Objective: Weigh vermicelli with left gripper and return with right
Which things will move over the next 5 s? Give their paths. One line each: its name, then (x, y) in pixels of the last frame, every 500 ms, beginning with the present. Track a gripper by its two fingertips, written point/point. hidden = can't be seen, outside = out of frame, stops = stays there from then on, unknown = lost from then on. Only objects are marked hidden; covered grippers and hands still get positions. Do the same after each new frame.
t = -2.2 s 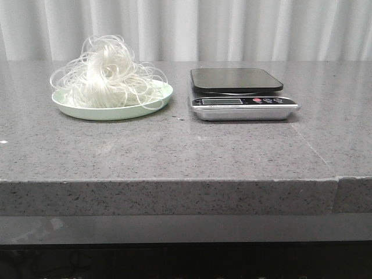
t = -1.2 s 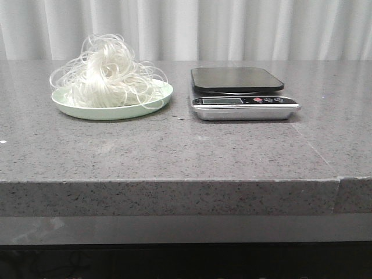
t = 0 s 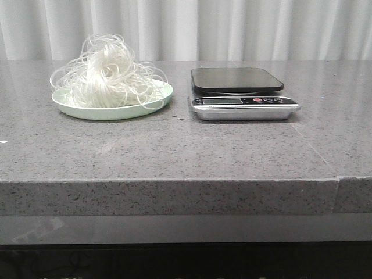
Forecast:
white vermicelli bundle: (108, 77) (108, 77) (108, 77) (108, 77) (110, 78) (116, 39) (138, 7) (185, 30) (232, 53) (241, 55) (241, 55)
left gripper: outside outside (17, 12)/(65, 15) (68, 60)/(109, 65) (96, 78)/(116, 82) outside outside outside (229, 37)/(242, 38) outside outside

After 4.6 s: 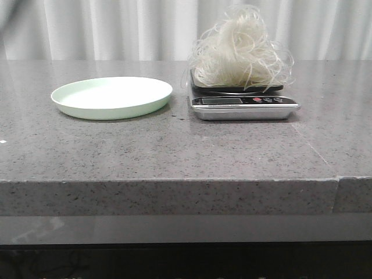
white vermicelli bundle: (241, 55) (241, 55) (241, 55) (241, 55) (241, 55) (241, 55) (242, 60) (240, 44) (216, 16) (131, 29) (118, 62)
right gripper: outside outside outside outside outside (227, 17)/(264, 15) (223, 42)/(262, 35) outside outside outside (91, 24)/(130, 22)

